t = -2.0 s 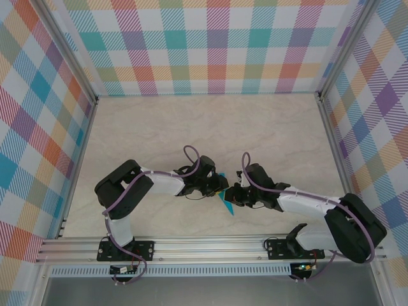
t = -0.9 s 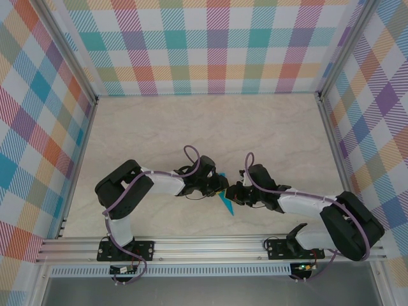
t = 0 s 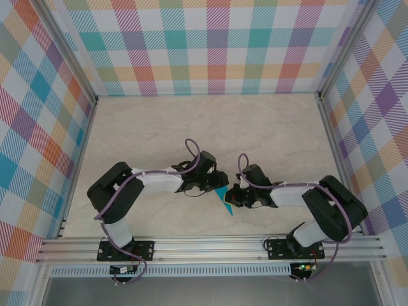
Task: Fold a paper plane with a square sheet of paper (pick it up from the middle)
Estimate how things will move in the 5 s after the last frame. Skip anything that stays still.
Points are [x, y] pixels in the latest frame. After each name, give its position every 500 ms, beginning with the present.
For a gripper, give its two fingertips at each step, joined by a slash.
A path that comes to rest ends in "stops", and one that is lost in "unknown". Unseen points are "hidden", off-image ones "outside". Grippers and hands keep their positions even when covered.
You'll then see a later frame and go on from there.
robot's left gripper: [220, 186]/[227, 183] [217, 185]/[224, 183] [217, 184]/[223, 181] [215, 182]/[221, 180] [211, 177]/[217, 175] [204, 172]/[210, 169] [210, 166]/[217, 163] [216, 179]/[222, 177] stops
robot's right gripper: [225, 201]/[225, 201] [224, 201]/[224, 201] [224, 201]/[224, 201] [224, 201]/[224, 201] [224, 201]/[224, 201] [224, 201]/[224, 201] [224, 201]/[224, 201] [224, 201]/[224, 201] [227, 200]/[227, 200] [227, 193]/[227, 193] [227, 192]/[229, 193]

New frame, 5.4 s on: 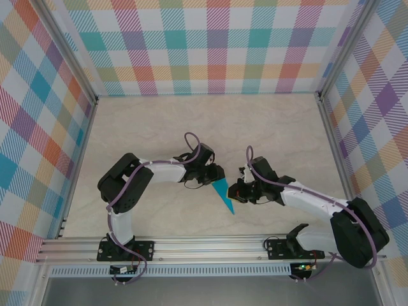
robot's right gripper: [227, 196]/[227, 196] [223, 201]/[223, 201] [229, 207]/[229, 207] [235, 213]/[237, 214] [227, 205]/[228, 205] [229, 210]/[230, 211] [233, 213]/[235, 214] [226, 197]/[227, 197] [227, 201]/[227, 201] [232, 201]/[232, 201] [234, 203]/[234, 203]

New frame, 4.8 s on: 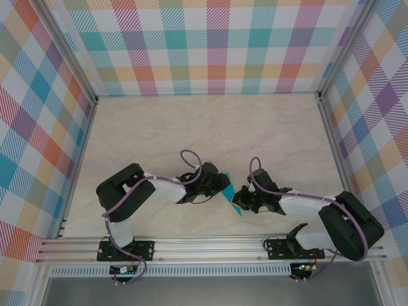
blue paper plane: [227, 189] [228, 190] [225, 189] [223, 189] [224, 190] [225, 191] [224, 192] [221, 195] [218, 197] stops
robot's left gripper: [224, 185]/[228, 182] [217, 180]/[222, 177] [207, 176]/[214, 172] [208, 177]/[219, 173] [212, 183]/[229, 178] [212, 187]/[227, 183] [214, 189]/[216, 188] [207, 189]/[207, 189] stops
robot's right gripper: [232, 202]/[232, 202] [234, 204]/[234, 204] [231, 204]/[231, 204] [230, 197]/[231, 198] [243, 192]/[246, 194] [242, 193]/[246, 196] [240, 193]/[245, 196] [234, 192]/[239, 194] [224, 193]/[231, 196] [218, 199]/[226, 201] [213, 199]/[221, 200]

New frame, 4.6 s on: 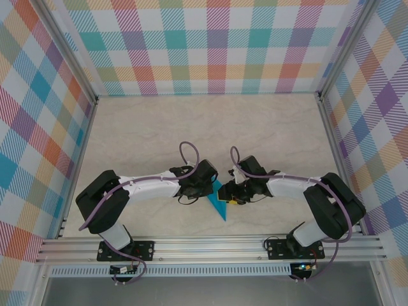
blue paper plane: [217, 198] [217, 198] [217, 198] [216, 197] [219, 188] [222, 178] [223, 169] [222, 163] stops
robot's left gripper: [205, 189]/[205, 189] [205, 189]/[205, 189] [205, 189]/[205, 189] [205, 188]/[205, 188] [204, 188]/[207, 187] [191, 181]/[200, 178] [172, 187]/[184, 182] [167, 188]/[181, 182] stops
robot's right gripper: [218, 199]/[225, 201] [213, 199]/[221, 200] [214, 202]/[221, 202] [215, 202]/[219, 202] [218, 201]/[218, 201] [226, 187]/[226, 187] [228, 171]/[228, 171] [225, 165]/[225, 165] [224, 169]/[226, 169] [222, 169]/[225, 169] [223, 149]/[235, 150]

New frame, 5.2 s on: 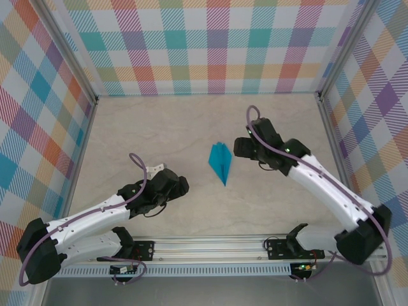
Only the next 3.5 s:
robot's left gripper: [166, 190]/[183, 183] [155, 183]/[178, 178] [143, 177]/[168, 174] [121, 171]/[147, 165] [112, 167]/[135, 159] [126, 155]/[148, 152] [130, 153]/[151, 151] [131, 153]/[152, 151]
robot's right gripper: [239, 146]/[258, 147] [276, 155]/[301, 159] [274, 155]/[297, 156] [270, 152]/[292, 152] [272, 148]/[293, 149] stops

